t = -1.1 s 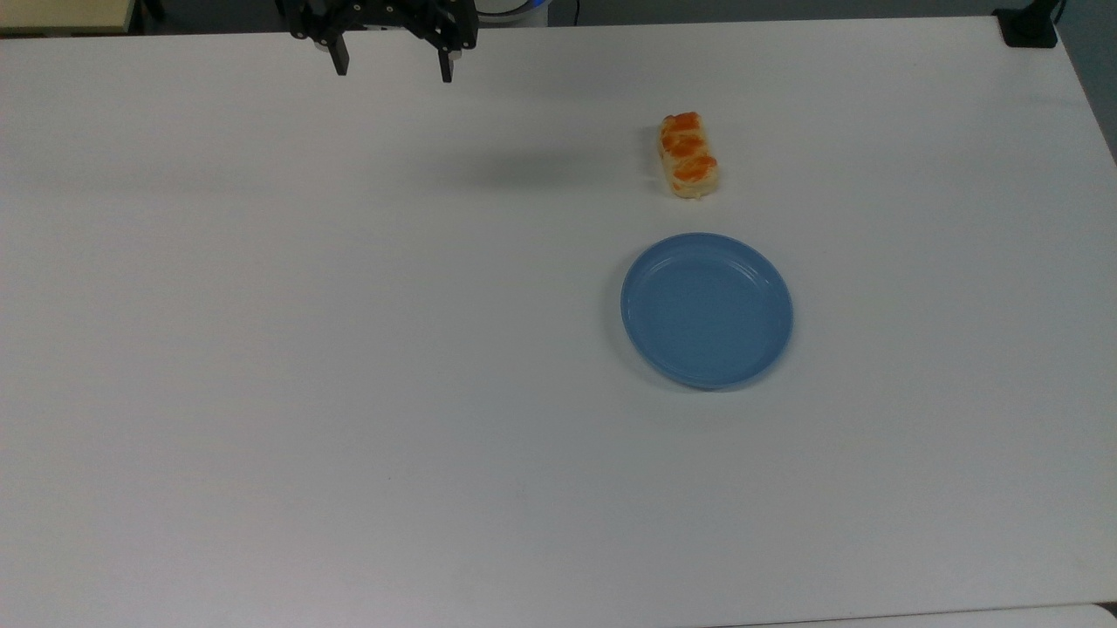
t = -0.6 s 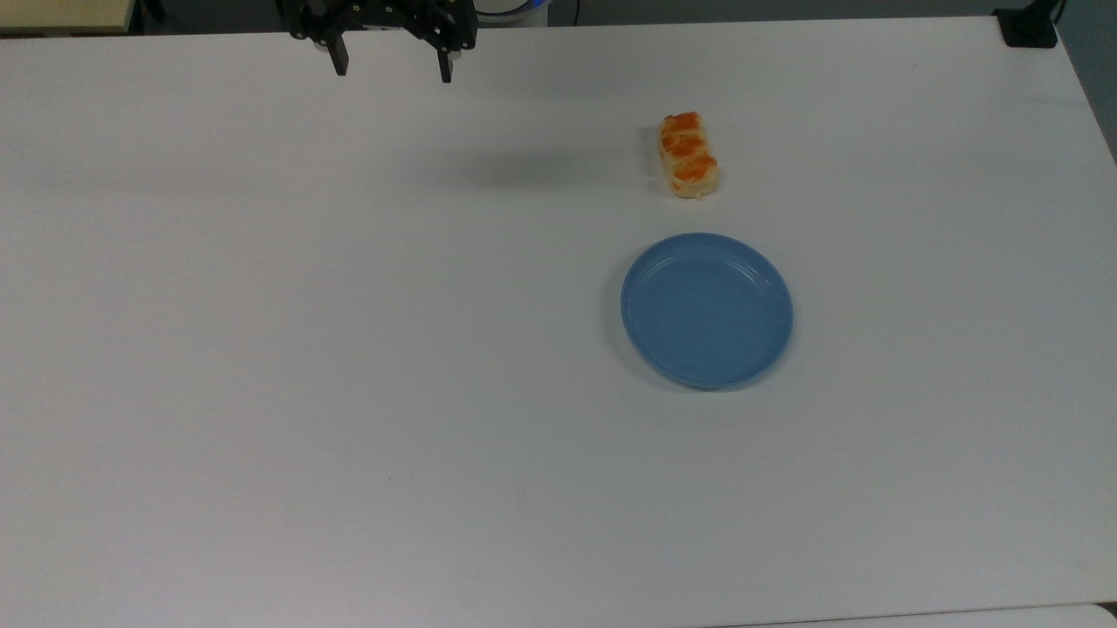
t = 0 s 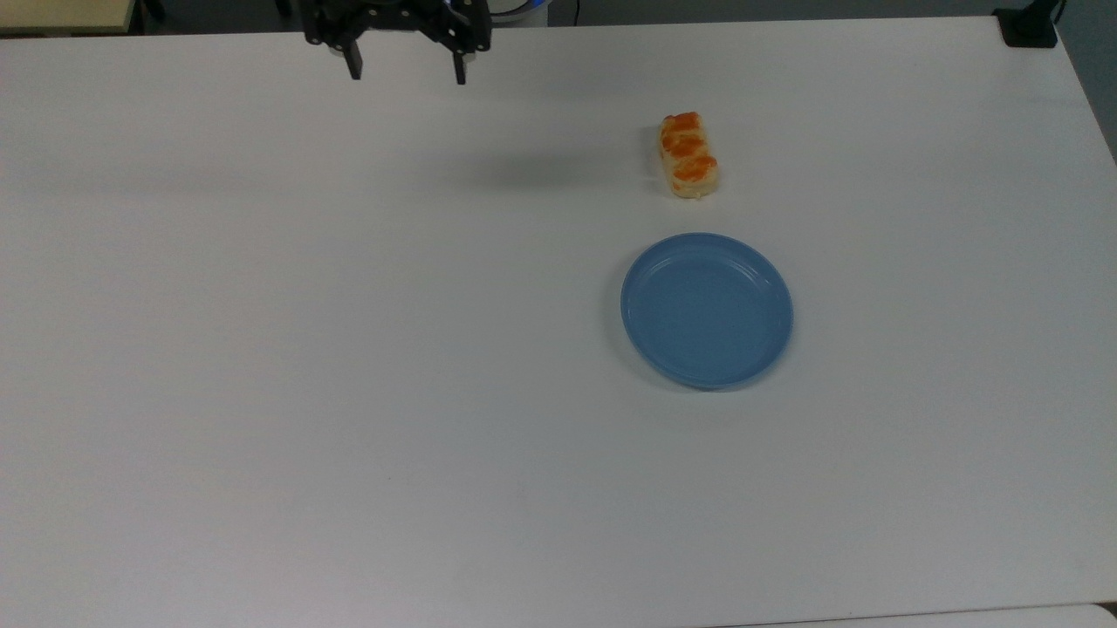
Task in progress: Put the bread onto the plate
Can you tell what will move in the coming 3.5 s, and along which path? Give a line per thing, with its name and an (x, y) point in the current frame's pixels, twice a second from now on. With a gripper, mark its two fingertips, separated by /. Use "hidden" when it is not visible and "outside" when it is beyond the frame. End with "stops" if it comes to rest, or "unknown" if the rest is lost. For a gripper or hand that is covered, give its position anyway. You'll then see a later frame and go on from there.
golden bread: (688, 155) (688, 155) (688, 155) (688, 155) (689, 160) (710, 196) (704, 293) (717, 310)
gripper: (364, 83)/(458, 86) (528, 100)/(614, 85) (630, 114)/(702, 97) (670, 156)/(727, 146) (688, 168)/(707, 164) (706, 200)/(729, 197) (693, 295)/(722, 292) (700, 297)/(769, 290)

